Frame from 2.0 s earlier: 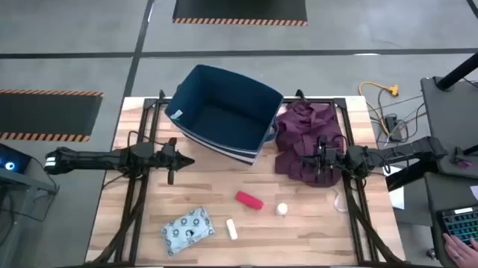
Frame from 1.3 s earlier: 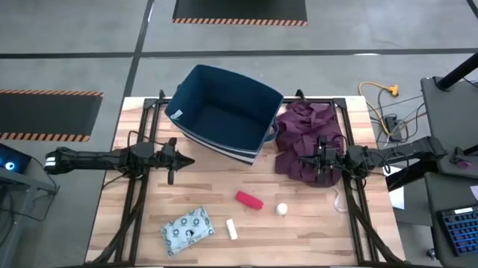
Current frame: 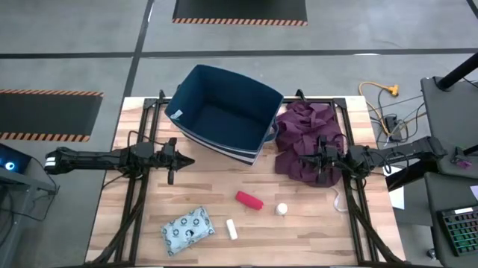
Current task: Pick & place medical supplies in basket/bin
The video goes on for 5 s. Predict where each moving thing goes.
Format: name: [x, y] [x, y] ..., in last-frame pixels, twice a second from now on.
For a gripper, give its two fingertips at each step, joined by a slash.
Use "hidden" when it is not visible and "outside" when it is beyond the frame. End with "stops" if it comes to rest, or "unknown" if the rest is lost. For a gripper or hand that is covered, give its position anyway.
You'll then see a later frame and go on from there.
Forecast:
small white pill bottle: [282, 209] [282, 209] [282, 209] [282, 209] hidden hidden hidden hidden [229, 141] hidden hidden
right gripper: [299, 156]/[299, 158] [297, 153]/[297, 156] [298, 157]/[299, 172] [279, 195]/[284, 215] [277, 200]/[281, 221] [279, 199]/[283, 219] [280, 202]/[284, 215] [269, 188]/[271, 200] [241, 151]/[242, 162] [234, 130]/[233, 141] [240, 120]/[237, 130]

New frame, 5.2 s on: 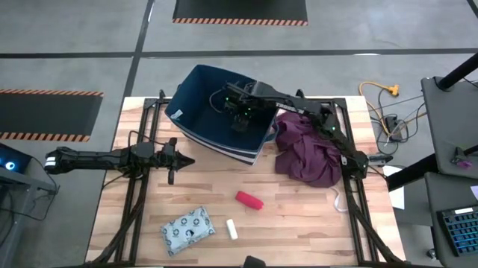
red bandage roll: [249, 200] [249, 200] [249, 200] [249, 200] [249, 200] [249, 200] [249, 200] [249, 201] [247, 201] [231, 196] [226, 138]
right gripper: [242, 116]/[238, 125] [246, 119]/[242, 128] [247, 117]/[241, 130] [244, 98]/[236, 114] [249, 109]/[246, 128] [249, 172]/[252, 194] [247, 192]/[250, 211] [248, 193]/[248, 209] [250, 196]/[248, 206] [235, 189]/[237, 200] [232, 133]/[232, 143]

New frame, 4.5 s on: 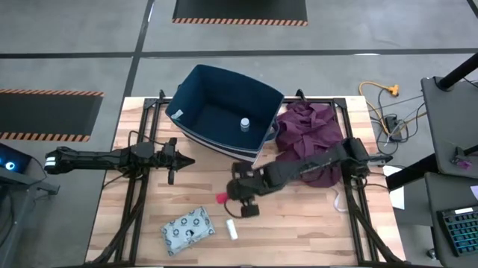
small white pill bottle: [245, 124] [245, 124] [245, 124] [248, 125] [257, 129] [256, 130] [249, 127] stops
red bandage roll: [231, 196] [226, 138] [224, 103] [230, 113] [236, 132] stops
right gripper: [235, 189]/[237, 200] [232, 133]/[232, 143] [232, 98]/[229, 109] [234, 95]/[229, 107] [241, 91]/[234, 109] [245, 143]/[244, 163] [241, 197]/[237, 214] [239, 215]/[228, 228] [238, 223]/[223, 233] [235, 227]/[228, 230] [240, 223]/[233, 226]

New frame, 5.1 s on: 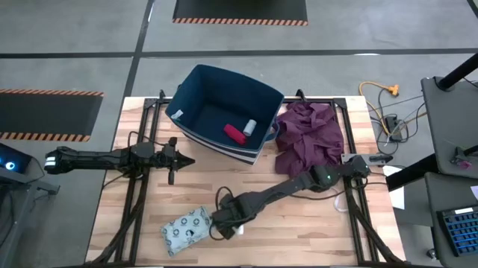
white gauze roll: [238, 225] [236, 165] [236, 110] [236, 95] [236, 97] [233, 123] stops
left gripper: [195, 160]/[195, 162] [195, 160]/[195, 162] [195, 160]/[195, 162] [195, 160]/[195, 162] [195, 160]/[195, 162] [195, 160]/[195, 162] [195, 160]/[195, 162] [195, 158]/[195, 159] [195, 156]/[195, 158] [192, 154]/[191, 161] [195, 165]/[192, 177]
right gripper: [241, 223]/[234, 226] [238, 162]/[234, 168] [238, 106]/[236, 114] [239, 92]/[235, 99] [239, 93]/[234, 100] [235, 83]/[229, 98] [253, 119]/[254, 138] [287, 136]/[287, 146] [304, 142]/[304, 147] [307, 140]/[306, 144] [306, 139]/[305, 142]

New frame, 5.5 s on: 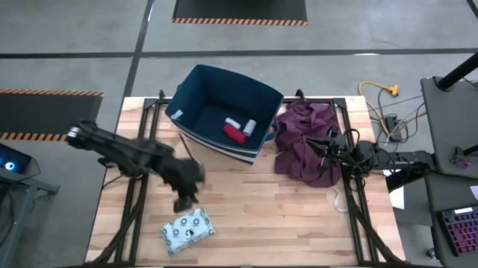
light blue patterned packet: [187, 231] [187, 231] [187, 231] [187, 234] [185, 232] [182, 231] [186, 230] [197, 229] [219, 231] [224, 232] [224, 232]
left gripper: [204, 185]/[197, 203] [208, 220]/[195, 242] [196, 220]/[184, 244] [193, 220]/[183, 243] [190, 221]/[182, 239] [187, 222]/[181, 234] [189, 223]/[183, 234] [198, 220]/[193, 229] [217, 217]/[215, 220] [222, 215]/[221, 218] [232, 223]/[226, 242]

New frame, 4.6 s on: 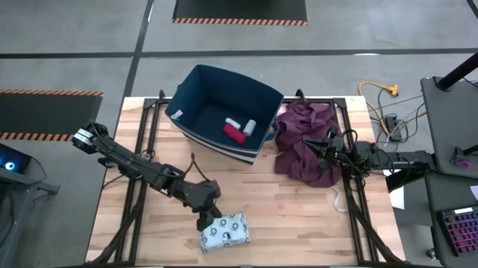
light blue patterned packet: [224, 232] [224, 232] [224, 232] [224, 232] [224, 232] [223, 233] [219, 232] [222, 231] [229, 231] [251, 202] [232, 153]
left gripper: [223, 214]/[221, 217] [235, 226]/[228, 248] [231, 222]/[223, 247] [228, 220]/[220, 246] [227, 222]/[221, 244] [224, 226]/[220, 238] [220, 226]/[217, 236] [222, 226]/[219, 234] [228, 226]/[225, 233] [245, 199]/[243, 203] [230, 150]/[230, 153]

